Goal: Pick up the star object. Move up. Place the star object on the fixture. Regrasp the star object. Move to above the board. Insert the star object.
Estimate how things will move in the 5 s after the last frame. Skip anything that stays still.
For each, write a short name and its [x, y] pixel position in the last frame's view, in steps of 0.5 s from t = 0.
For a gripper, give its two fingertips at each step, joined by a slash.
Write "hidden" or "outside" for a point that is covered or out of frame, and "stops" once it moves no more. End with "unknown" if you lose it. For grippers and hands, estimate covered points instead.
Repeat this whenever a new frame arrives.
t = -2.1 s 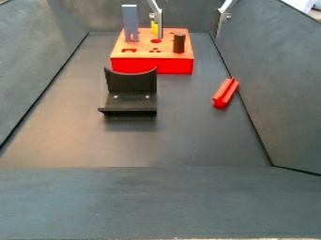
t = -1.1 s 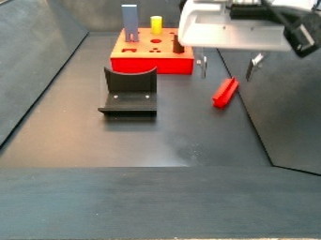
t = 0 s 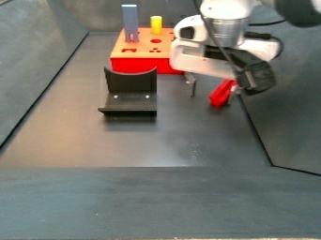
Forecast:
red star-shaped peg: [224, 92] [219, 90] [216, 85] [219, 78] [222, 65] [224, 51] [219, 37] [215, 23] [207, 13] [187, 14] [168, 16]
gripper: [195, 94]/[228, 101] [202, 96]/[216, 99] [203, 95]/[217, 98] [205, 90]/[219, 93] [208, 76]/[224, 79] [211, 61]/[227, 64] [216, 38]/[234, 41] [215, 23]/[234, 25] [194, 24]/[213, 25] [173, 25]/[193, 27] [157, 29]/[177, 30]

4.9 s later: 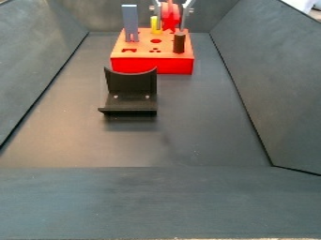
red star-shaped peg: [171, 16] [156, 16] [142, 16] [128, 17] [129, 39] hidden hidden [130, 86] stops
gripper: [159, 27]/[179, 29] [146, 31]/[167, 31] [131, 31]/[152, 30] [118, 32]/[139, 31] [122, 61]/[140, 61] [122, 87]/[139, 87] [115, 101]/[144, 101] [108, 86]/[145, 86] [103, 62]/[144, 62] [104, 23]/[145, 22] [105, 9]/[147, 6]

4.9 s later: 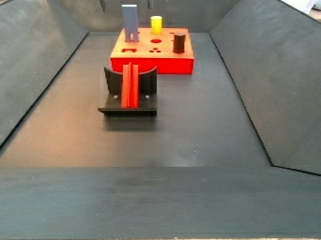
red star-shaped peg: [130, 86] [130, 86] [130, 86] [130, 86] [130, 86] [130, 86] [130, 86] [130, 86] [130, 86] [137, 71] [146, 53]
gripper: [105, 8]/[147, 6] [105, 10]/[147, 6] [105, 10]/[148, 7] [105, 9]/[150, 6] [105, 7]/[150, 4] [107, 14]/[151, 9] [112, 46]/[153, 40] [115, 71]/[152, 67] [115, 82]/[150, 78] [125, 80]/[141, 78] [136, 57]/[153, 55]

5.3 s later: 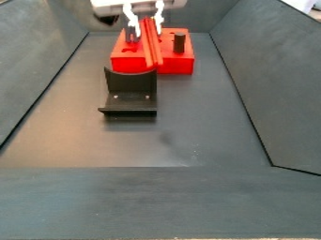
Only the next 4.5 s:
red star-shaped peg: [151, 43] [159, 14] [164, 2] hidden hidden hidden hidden [176, 5] [177, 15] [178, 23]
gripper: [142, 37]/[159, 35] [149, 2]/[168, 2] outside outside outside outside outside outside [171, 10]/[183, 11] [172, 17]/[183, 19]

